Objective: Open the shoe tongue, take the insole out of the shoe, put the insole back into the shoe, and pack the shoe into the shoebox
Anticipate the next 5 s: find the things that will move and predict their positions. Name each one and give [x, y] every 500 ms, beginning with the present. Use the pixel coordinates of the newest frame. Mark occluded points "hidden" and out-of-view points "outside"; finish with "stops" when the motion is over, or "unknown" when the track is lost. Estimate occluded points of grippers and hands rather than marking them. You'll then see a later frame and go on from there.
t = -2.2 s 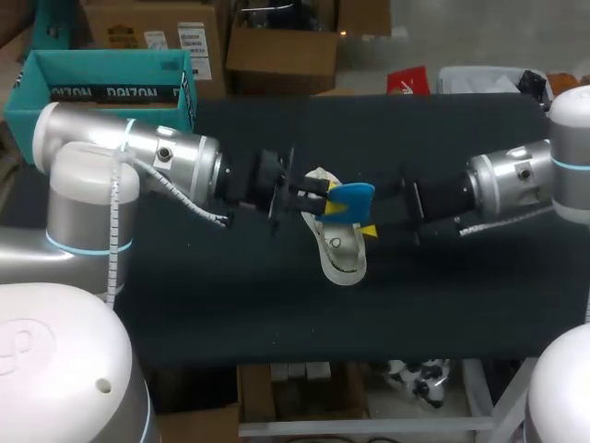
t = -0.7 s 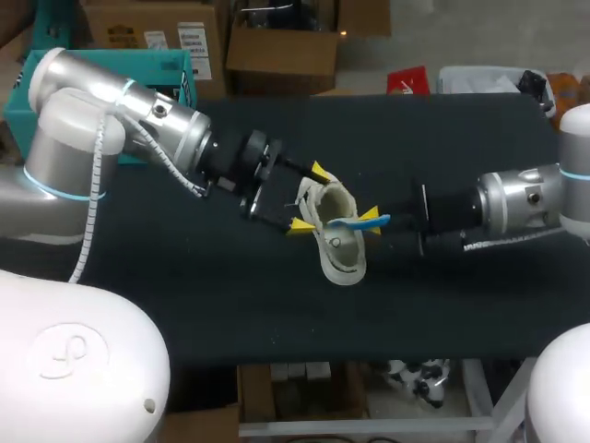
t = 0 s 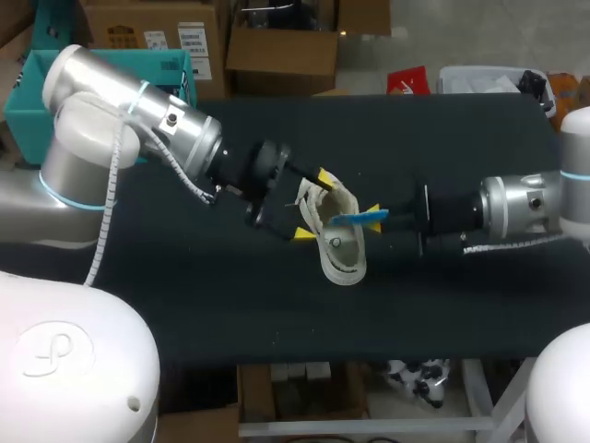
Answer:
blue and cream insole: [356, 220] [352, 223] [351, 224] [351, 225] [349, 226] [346, 229] [340, 234] [337, 235] [336, 235] [338, 235] [341, 235]
robot's left gripper: [317, 206] [330, 215] [334, 219] [334, 224] [334, 224] [329, 224] [324, 226] [324, 224] [327, 224] [325, 229] [330, 229]
robot's right gripper: [367, 222] [362, 228] [360, 229] [360, 230] [357, 235] [355, 239] [350, 238] [347, 240] [347, 240] [350, 238] [352, 240]

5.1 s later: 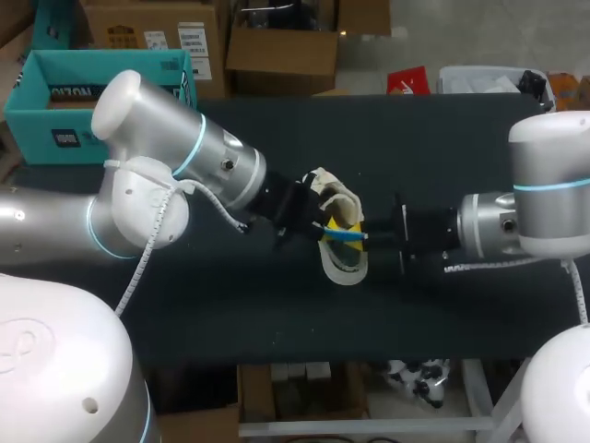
robot's right gripper: [352, 240] [351, 238] [352, 236] [356, 237] [355, 238] [359, 242] [359, 236] stops

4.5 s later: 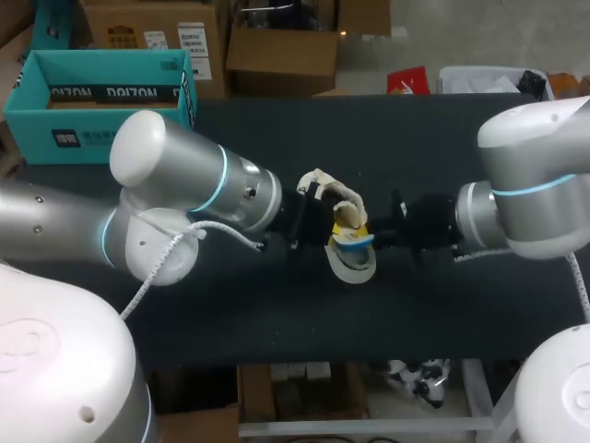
robot's left gripper: [334, 233] [337, 232] [339, 237] [340, 236] [339, 236] [336, 233] [337, 231] [336, 232] [327, 217] [318, 212] [309, 209]

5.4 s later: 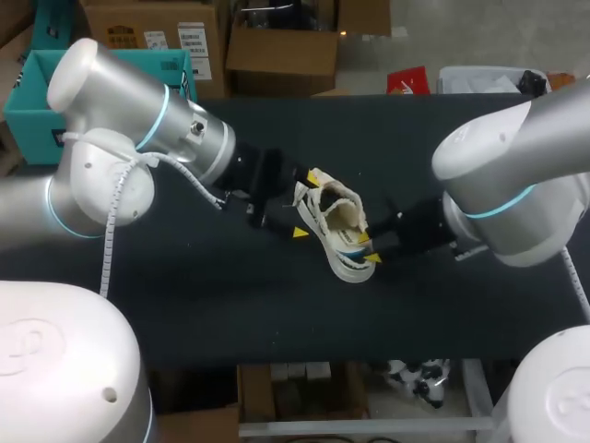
robot's left gripper: [306, 205] [303, 202] [287, 195] [277, 195] [280, 188] [275, 190] [271, 195] [275, 196] [266, 196] [269, 196] [282, 200]
robot's right gripper: [369, 249] [368, 243] [361, 245] [358, 256] [362, 238] [373, 221] [375, 217] [396, 208] [387, 201] [401, 203] [413, 208]

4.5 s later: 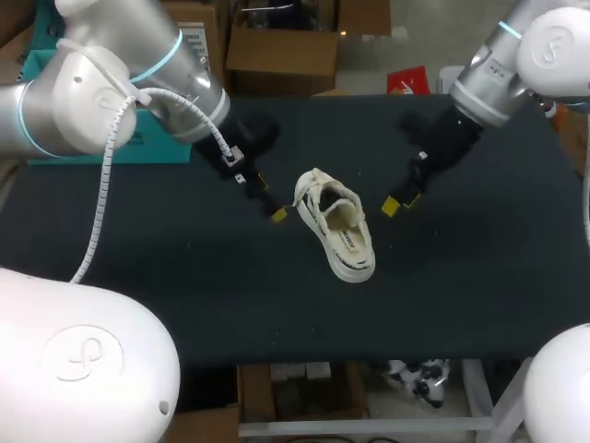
cream and black sneaker: [336, 224] [336, 224] [336, 224] [336, 224] [336, 224] [328, 212] [318, 197] [307, 182] [280, 144] [226, 81] [140, 39]
blue and cream insole: [342, 233] [342, 233] [342, 233] [342, 233] [342, 233] [331, 222] [318, 208] [305, 195] [270, 156] [212, 90] [127, 46]
robot's left gripper: [269, 196] [282, 200] [289, 209] [308, 222] [312, 217] [315, 214] [323, 211] [299, 172] [263, 120] [209, 46] [122, 2]
robot's right gripper: [401, 203] [413, 208] [435, 207] [449, 212] [456, 207] [471, 210] [476, 209] [476, 209] [460, 195] [449, 190] [449, 189]

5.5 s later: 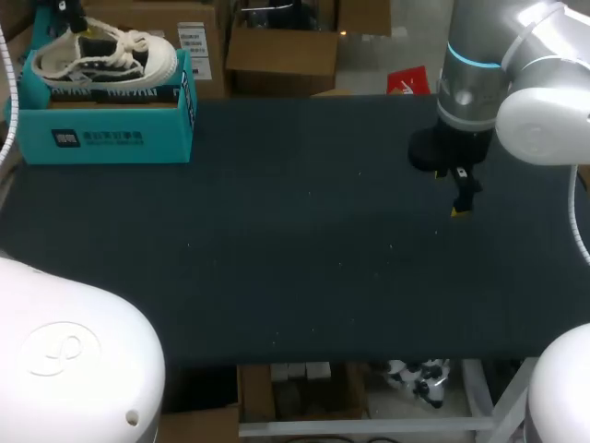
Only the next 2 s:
cream and black sneaker: [105, 58] [104, 83] [103, 103] [103, 109] [103, 109]
robot's left gripper: [87, 28] [83, 58] [93, 86] [98, 79] [104, 49]

